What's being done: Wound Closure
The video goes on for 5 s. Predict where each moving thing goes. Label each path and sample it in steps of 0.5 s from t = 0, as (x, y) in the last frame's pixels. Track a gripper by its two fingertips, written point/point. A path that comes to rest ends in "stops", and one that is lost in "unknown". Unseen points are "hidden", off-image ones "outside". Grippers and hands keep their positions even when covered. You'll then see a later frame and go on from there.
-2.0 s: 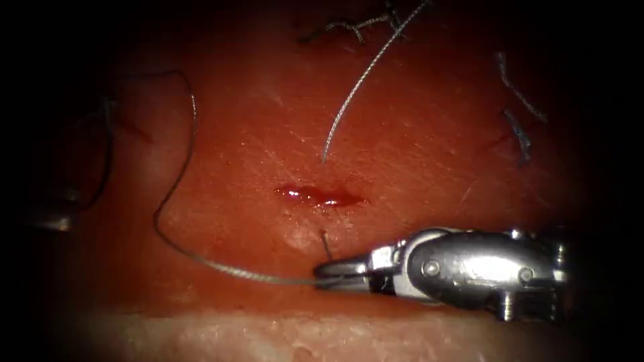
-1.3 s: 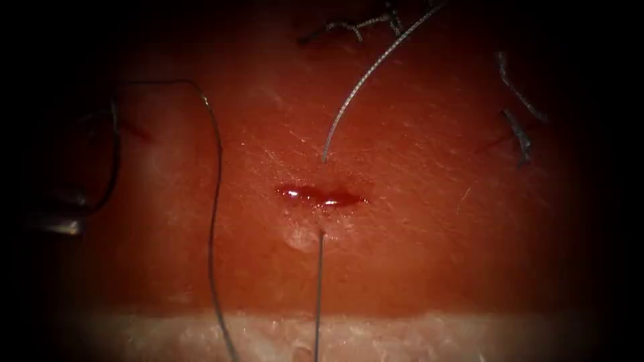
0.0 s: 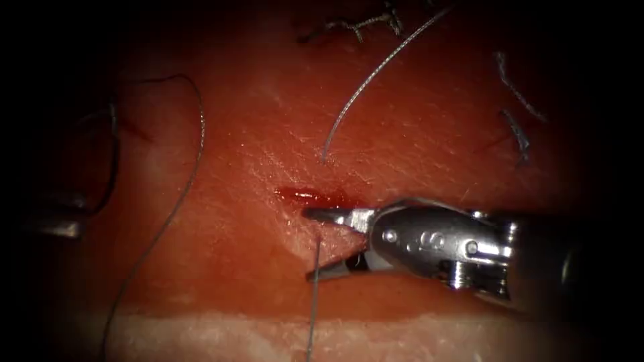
grey braided suture thread: (229, 206) (221, 213) (221, 216) (225, 204) (228, 204) (232, 213) (239, 204) stops
right gripper: (302, 212)/(307, 277) (303, 240)/(304, 257) (296, 247)/(297, 261) (295, 286)/(294, 300) (304, 330)/(302, 338) (322, 360)/(324, 361) (336, 354)/(340, 361) (333, 318)/(338, 341) (321, 262)/(322, 305) (308, 205)/(307, 269) (302, 212)/(301, 267)

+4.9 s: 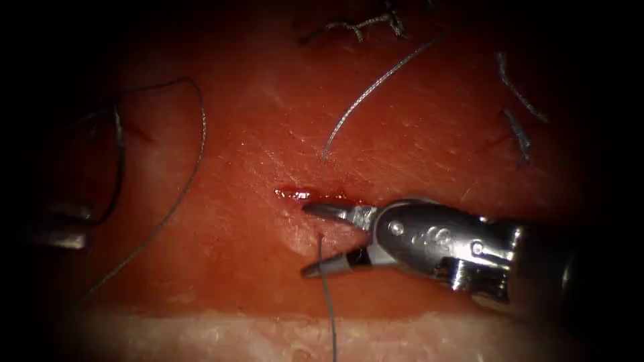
grey braided suture thread: (238, 201) (238, 204) (231, 206) (219, 207) (216, 202) (224, 197) (232, 192) (235, 188) stops
right gripper: (302, 208)/(301, 273) (301, 228)/(300, 245) (298, 235)/(298, 251) (290, 247)/(290, 262) (285, 257)/(284, 269) outside outside outside (356, 263)/(366, 330) (314, 218)/(316, 283) (306, 226)/(306, 262)

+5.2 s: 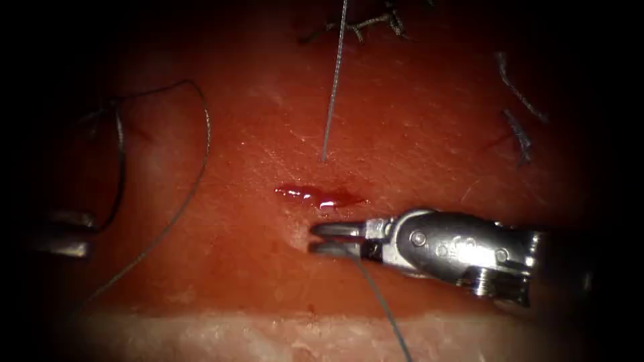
right gripper: (310, 230)/(309, 247) (306, 238)/(306, 255) (301, 249)/(301, 266) (294, 277)/(293, 289) (299, 312)/(299, 319) (305, 348)/(305, 350) outside (355, 322)/(372, 361) (361, 246)/(370, 305) (348, 201)/(352, 269) (320, 209)/(324, 275)

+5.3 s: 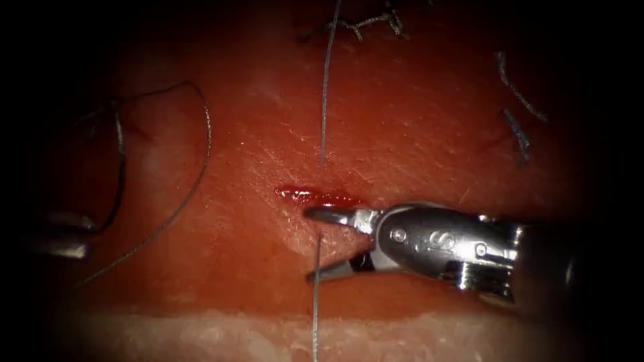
right gripper: (303, 213)/(307, 278) (297, 217)/(298, 272) (296, 246)/(297, 264) (296, 251)/(297, 267) (297, 255)/(298, 269) (297, 257)/(297, 270) (288, 290)/(288, 303) (279, 337)/(280, 351) (311, 309)/(317, 348) (342, 261)/(353, 329) (324, 250)/(330, 295)

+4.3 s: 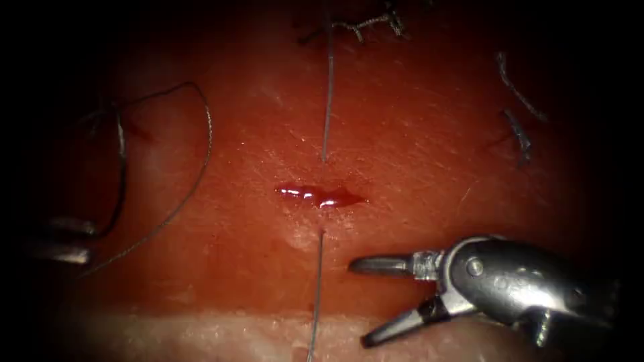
curved suture needle: (122, 190) (121, 191) (119, 192) (119, 192) (119, 193) (121, 194) (121, 194) (121, 194) (121, 194) (128, 177) (150, 84)
left gripper: (95, 228)/(90, 257) (93, 229)/(87, 258) (91, 230)/(85, 259) (91, 231)/(85, 260) (91, 232)/(85, 261) (93, 234)/(87, 263) (93, 234)/(87, 263) (93, 234)/(87, 263) (93, 234)/(87, 263) (104, 213)/(98, 241) (140, 115)/(134, 135)
right gripper: (349, 265)/(362, 342) (331, 255)/(339, 309) (313, 244)/(317, 275) (306, 238)/(305, 256) (291, 252)/(290, 270) (293, 249)/(292, 261) (290, 290)/(289, 297) (286, 330)/(287, 333) (283, 361)/(284, 361) (292, 358)/(294, 361) (307, 354)/(317, 361)

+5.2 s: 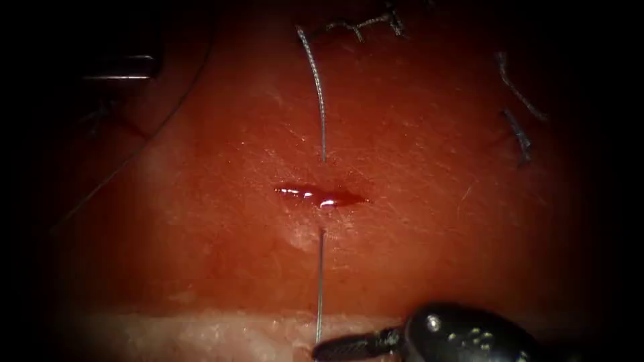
curved suture needle: (161, 30) (186, 30) (206, 33) (202, 49) (198, 64) (196, 68) stops
left gripper: (159, 60)/(155, 74) (198, 38)/(201, 70) (227, 21)/(235, 72) (217, 25)/(220, 98) (206, 29)/(205, 124) (264, 116)/(237, 250) (316, 224)/(278, 336) (342, 270)/(304, 358) (352, 285)/(318, 361) (371, 313)/(328, 361) (359, 341)/(333, 361)
right gripper: (312, 353)/(327, 361) (323, 345)/(343, 361) (334, 337)/(358, 361) (342, 331)/(368, 361) (350, 326)/(378, 361) (392, 284)/(419, 349) (413, 248)/(435, 318) (419, 230)/(437, 299) (413, 233)/(430, 302) (409, 236)/(425, 305) (406, 237)/(422, 305)

